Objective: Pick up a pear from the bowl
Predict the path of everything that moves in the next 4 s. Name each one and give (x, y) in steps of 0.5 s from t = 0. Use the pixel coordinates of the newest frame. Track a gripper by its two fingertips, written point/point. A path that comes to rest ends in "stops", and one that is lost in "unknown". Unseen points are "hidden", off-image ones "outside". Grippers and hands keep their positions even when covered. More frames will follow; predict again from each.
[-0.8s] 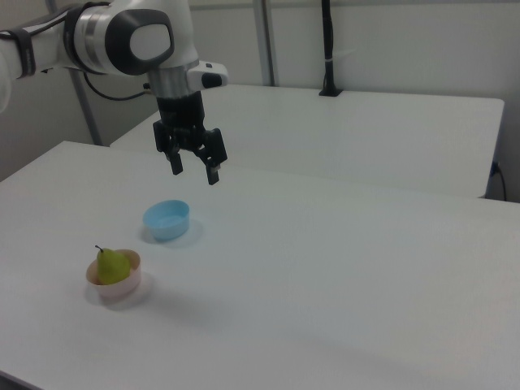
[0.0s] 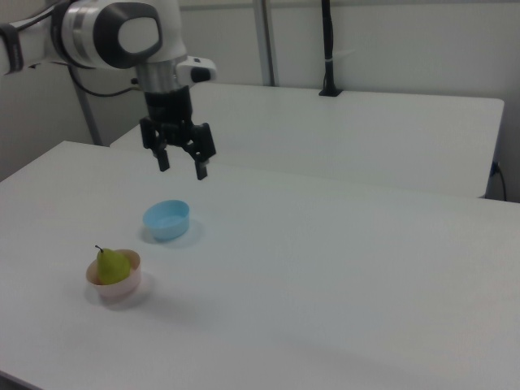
green pear: (113, 267) (113, 267) (113, 266) (114, 261) (114, 256) (127, 237) (157, 213) (180, 233) (204, 254)
gripper: (200, 178)/(166, 171) (148, 174)/(110, 173) (126, 229)/(87, 232) (135, 265)/(99, 271) (131, 269)/(104, 273) (132, 237)/(104, 242) (183, 217)/(155, 216) (220, 253)/(193, 252) (226, 265)/(198, 265)

